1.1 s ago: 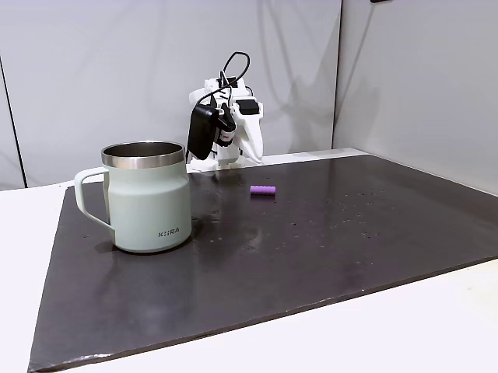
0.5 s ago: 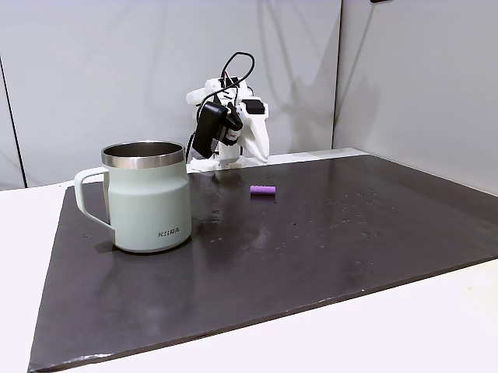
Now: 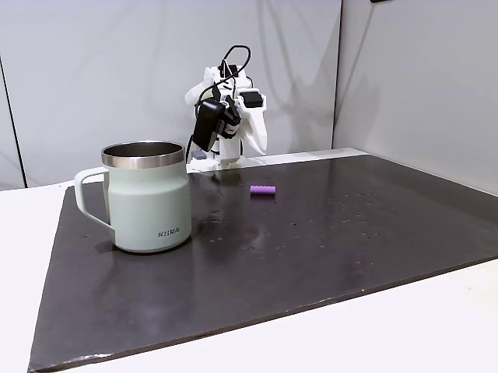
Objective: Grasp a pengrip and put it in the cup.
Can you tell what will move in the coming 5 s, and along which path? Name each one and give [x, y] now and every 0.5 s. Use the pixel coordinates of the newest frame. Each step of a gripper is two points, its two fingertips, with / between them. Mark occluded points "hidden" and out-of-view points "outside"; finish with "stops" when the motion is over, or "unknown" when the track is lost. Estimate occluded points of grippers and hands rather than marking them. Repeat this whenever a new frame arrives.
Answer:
purple pen grip: [263, 190] [263, 190] [263, 190] [263, 190] [263, 190] [263, 190] [261, 188] [259, 175] [247, 144] [211, 119] [170, 111]
white robot gripper: [265, 155]/[262, 153] [258, 155]/[257, 159] [253, 171]/[251, 169] [258, 169]/[255, 172] [259, 180]/[256, 179] [261, 191]/[257, 186] [259, 191]/[257, 188] [256, 178]/[255, 177] [242, 146]/[242, 147] [206, 120]/[206, 124] [164, 111]/[163, 117]

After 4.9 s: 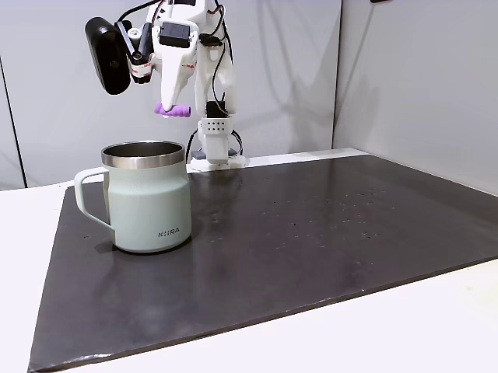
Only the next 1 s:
purple pen grip: [173, 110] [159, 114] hidden
white robot gripper: [167, 110]/[166, 117] [153, 114]/[152, 120] [149, 84]/[152, 121]

